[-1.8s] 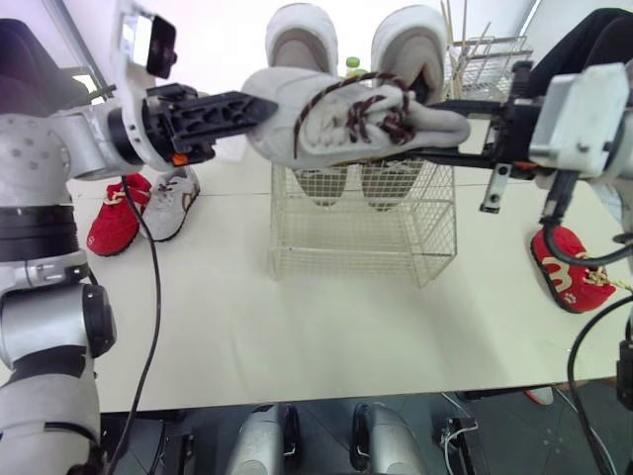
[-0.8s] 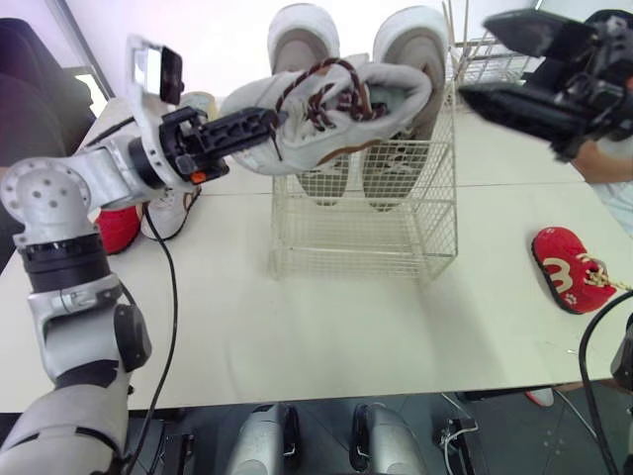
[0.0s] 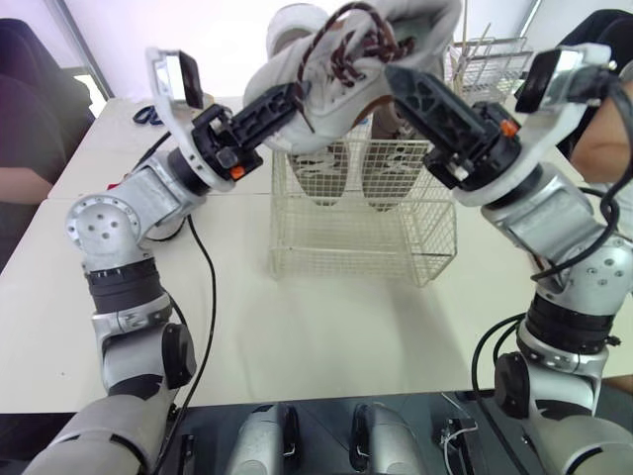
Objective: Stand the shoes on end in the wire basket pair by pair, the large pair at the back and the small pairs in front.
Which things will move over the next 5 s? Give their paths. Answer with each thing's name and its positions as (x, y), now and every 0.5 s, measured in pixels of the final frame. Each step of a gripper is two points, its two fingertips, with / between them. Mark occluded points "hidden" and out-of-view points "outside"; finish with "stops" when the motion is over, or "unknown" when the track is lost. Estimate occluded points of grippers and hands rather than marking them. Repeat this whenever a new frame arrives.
small white sneaker: (351, 67) (345, 67) (379, 98) (414, 129) (421, 155) (409, 178) (402, 181) stops
left gripper: (308, 86)/(294, 101) (304, 84)/(292, 100) (289, 123)/(279, 126) (275, 162)/(266, 152) (275, 179)/(265, 162) (284, 180)/(272, 162) (230, 157)/(205, 142) (161, 130)/(120, 117) (172, 153)/(125, 143) (183, 176)/(130, 169) (183, 184)/(143, 177)
right gripper: (386, 67)/(396, 65) (377, 67)/(388, 59) (398, 98)/(403, 81) (419, 129)/(419, 102) (421, 156)/(420, 125) (411, 181)/(410, 148) (405, 191)/(406, 130) (396, 184)/(394, 110) (396, 188)/(398, 113) (396, 191)/(403, 117) (396, 189)/(408, 116)

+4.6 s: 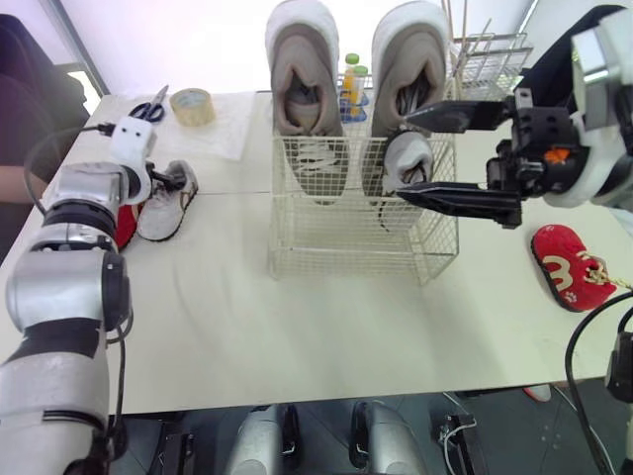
small white sneaker: (167, 202) (163, 202) (166, 192) (179, 178) (198, 206) (215, 220) (214, 220) (210, 201) (195, 135) (204, 64) (269, 83)
left gripper: (185, 181)/(132, 174) (183, 184)/(146, 178) (184, 178)/(159, 172) (191, 168)/(169, 162) (210, 190)/(182, 184) (217, 183)/(174, 178) (212, 188)/(175, 183) (216, 175)/(197, 169) (190, 103)/(171, 93) (173, 14)/(148, 11) (246, 40)/(226, 26)
right gripper: (396, 192)/(404, 118) (396, 188)/(409, 115) (397, 186)/(411, 115) (395, 189)/(406, 119) (388, 196)/(399, 126) (388, 194)/(399, 125) (387, 192)/(398, 124) (387, 190)/(399, 123) (390, 187)/(403, 120) (386, 186)/(398, 126) (384, 183)/(396, 125)

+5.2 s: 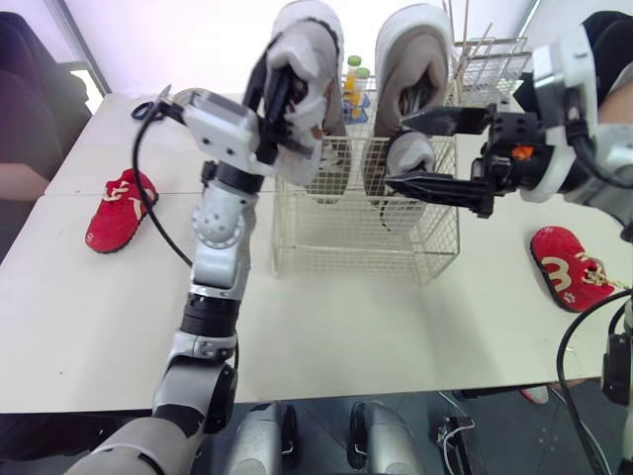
small white sneaker: (303, 102) (316, 137) (319, 165) (314, 175) (304, 174) stops
small red sneaker: (571, 269) (571, 269) (577, 273) (577, 273) (571, 267) (571, 267) (571, 267) (571, 265) (571, 257) (571, 248) (484, 175)
left gripper: (288, 67)/(274, 43) (308, 118)/(298, 87) (318, 152)/(276, 118) (311, 163)/(255, 134) (288, 162)/(239, 133) (284, 191)/(261, 157) (297, 221)/(298, 181) (316, 233)/(313, 192) (319, 228)/(313, 188) (323, 224)/(313, 184) (306, 161)/(294, 141)
right gripper: (385, 180)/(399, 122) (384, 183)/(399, 123) (382, 184)/(399, 124) (382, 185)/(398, 125) (397, 186)/(414, 129) (469, 184)/(504, 148) (555, 218)/(613, 207) (574, 269)/(629, 267) (574, 266)/(620, 258) (573, 263)/(611, 249) (500, 198)/(528, 174)

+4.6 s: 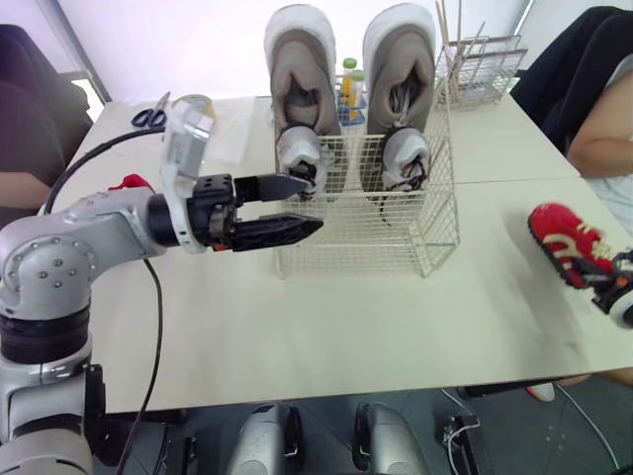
small red sneaker: (571, 246) (463, 157) (375, 117) (342, 134) (347, 118) (360, 85) (370, 66) (374, 69) (397, 102) (450, 178) (429, 198)
left gripper: (323, 223)/(313, 183) (301, 146)/(289, 130) (291, 108)/(276, 110) (298, 126)/(281, 132) (307, 126)/(292, 131) (319, 105)/(303, 114) (326, 94)/(308, 105) (326, 100)/(303, 109) (314, 135)/(292, 133) (282, 216)/(273, 189) (295, 225)/(285, 195)
right gripper: (573, 262)/(609, 247) (482, 182)/(508, 156) (409, 144)/(427, 107) (379, 157)/(399, 105) (380, 129)/(406, 80) (391, 66)/(410, 58) (396, 31)/(412, 43) (393, 38)/(409, 38) (409, 82)/(422, 67) (455, 183)/(459, 144) (440, 201)/(433, 162)

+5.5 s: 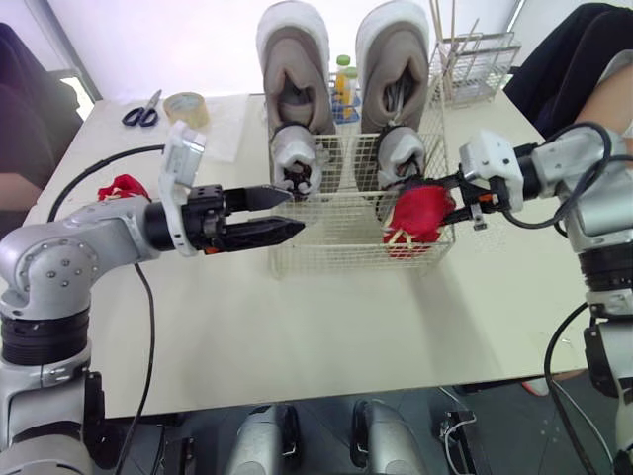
small white sneaker: (298, 175) (298, 175) (298, 175) (304, 174) (304, 174) (304, 174) (305, 174) (307, 174) stops
small red sneaker: (418, 218) (398, 216) (398, 216) (401, 216) (401, 216) (401, 216) (401, 216) stops
small red sneaker: (113, 218) (113, 218) (113, 218) (118, 214) (117, 214) (116, 212) (133, 152) (158, 51) (228, 51) (252, 77) (311, 136)
left gripper: (306, 226)/(293, 195) (306, 221)/(290, 192) (176, 142)/(136, 130) (92, 175)/(39, 170) (114, 201)/(63, 197) (111, 205)/(98, 202) (122, 145)/(109, 145) (136, 45)/(124, 51) (203, 35)/(188, 42) (226, 77)/(211, 87) (285, 141)/(270, 143)
right gripper: (431, 223)/(420, 188) (427, 215)/(425, 153) (382, 229)/(363, 150) (350, 220)/(347, 148) (350, 214)/(350, 142) (351, 208)/(355, 139) (353, 204)/(358, 138) (357, 202)/(361, 138) (374, 187)/(383, 129) (366, 185)/(371, 125) (371, 177)/(378, 121)

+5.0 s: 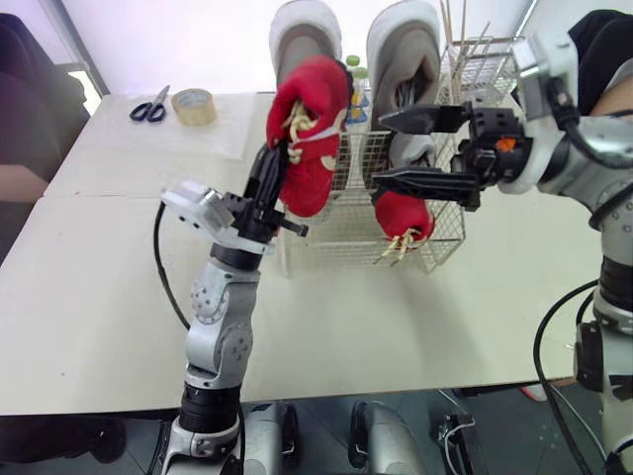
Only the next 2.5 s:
small white sneaker: (411, 172) (411, 172) (408, 172) (395, 174) stops
small red sneaker: (405, 218) (405, 218) (403, 218) (390, 218) stops
small red sneaker: (311, 136) (322, 166) (323, 207) (318, 218) stops
left gripper: (285, 141)/(270, 143) (300, 176)/(285, 176) (306, 218)/(293, 216) (321, 245)/(288, 223) (270, 239)/(228, 217) (221, 221)/(185, 191)
right gripper: (371, 177)/(378, 121) (370, 180)/(378, 124) (371, 177)/(379, 119) (367, 172)/(376, 116) (369, 174)/(376, 116) (444, 217)/(458, 173)

